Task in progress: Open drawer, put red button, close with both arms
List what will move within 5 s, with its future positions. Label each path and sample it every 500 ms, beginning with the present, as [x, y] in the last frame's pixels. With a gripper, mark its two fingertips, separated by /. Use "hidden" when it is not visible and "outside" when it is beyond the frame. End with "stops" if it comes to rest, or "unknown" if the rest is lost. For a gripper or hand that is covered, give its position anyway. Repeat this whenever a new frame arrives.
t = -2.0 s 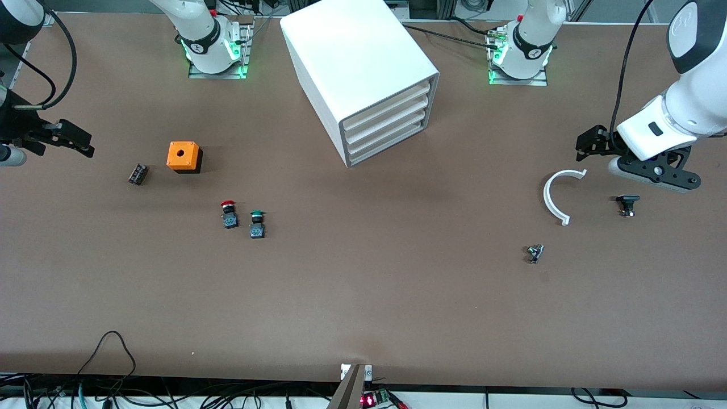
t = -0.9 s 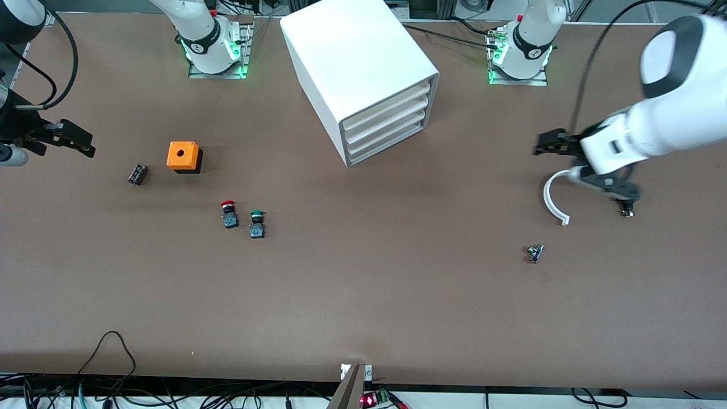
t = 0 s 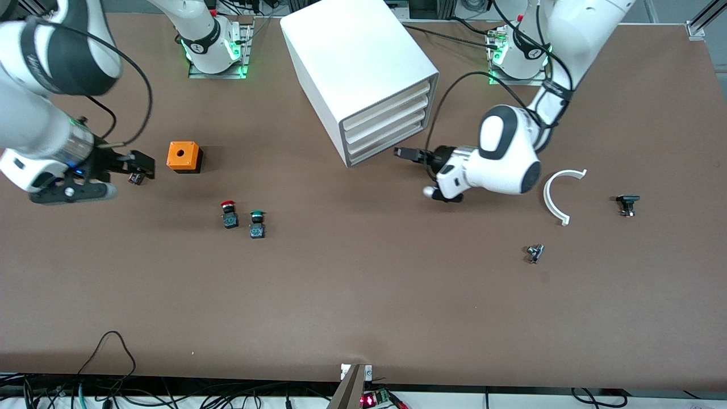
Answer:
white drawer: [370, 74] [370, 74] [383, 95] [398, 121] [409, 140] stops
red push button: [229, 214] [229, 214] [229, 214] [229, 214] [230, 213] [231, 213] [232, 213] [234, 214] [236, 216] [239, 220] [269, 222]
robot's left gripper: [394, 151]/[416, 156] [372, 126]/[393, 132] [373, 121]/[386, 125] [407, 161]/[416, 164] [429, 183]/[443, 187] [513, 205]/[540, 213] [584, 168]/[628, 174] [601, 156]/[648, 160] [606, 153]/[654, 156] [610, 153]/[658, 155] [615, 146]/[664, 148]
robot's right gripper: [109, 179]/[150, 175] [151, 206]/[188, 201] [183, 215]/[217, 210] [200, 220]/[230, 209] [206, 223]/[235, 213] [210, 224]/[239, 215] [216, 224]/[243, 216] [224, 222]/[238, 218] [226, 228]/[239, 224] [230, 238]/[244, 233] [258, 238]/[272, 229]

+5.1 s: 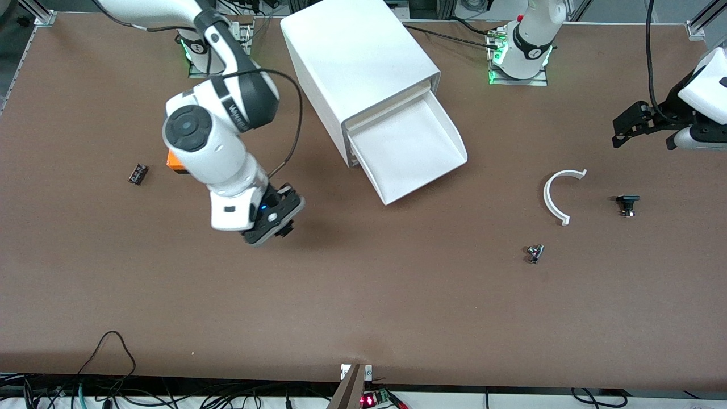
red push button: [279, 223] [314, 198] [368, 156] [383, 147] [393, 154] stops
robot's left gripper: [616, 144]/[665, 146] [621, 143]/[671, 144] [638, 144]/[687, 143] [645, 145]/[694, 142] [645, 147]/[693, 144] [644, 147]/[693, 144] [643, 147]/[692, 145] [644, 145]/[693, 146] [644, 145]/[693, 146] [639, 146]/[687, 147] [560, 169]/[599, 172]
robot's right gripper: [274, 233]/[287, 222] [328, 204]/[336, 189] [380, 163]/[379, 149] [392, 153]/[387, 140] [406, 158]/[400, 147] [410, 156]/[403, 144] [406, 156]/[399, 141] [404, 157]/[395, 127] [349, 174]/[352, 138] [223, 226]/[251, 192] [180, 212]/[221, 202]

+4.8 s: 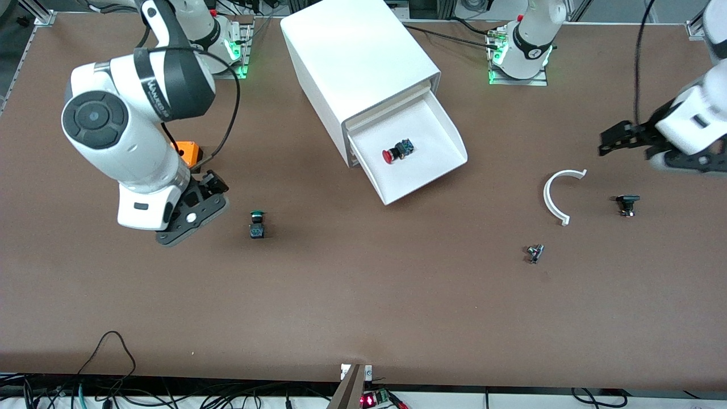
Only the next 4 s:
white drawer: [407, 144] [407, 144] [407, 144] [398, 131] [380, 96] [370, 74] stops
red push button: [398, 151] [398, 151] [398, 151] [391, 139] [378, 115] hidden hidden hidden hidden
robot's left gripper: [601, 152]/[644, 156] [511, 192]/[546, 189] [441, 200]/[471, 194] [414, 181]/[444, 174] [389, 146]/[419, 142] [381, 135]/[411, 132] [440, 176]/[473, 170] [578, 169]/[619, 165] [625, 157]/[674, 159]
robot's right gripper: [182, 226]/[218, 202] [157, 192]/[200, 193] [53, 181]/[95, 194] [43, 176]/[87, 181] [55, 151]/[97, 154] [42, 147]/[87, 150] stops

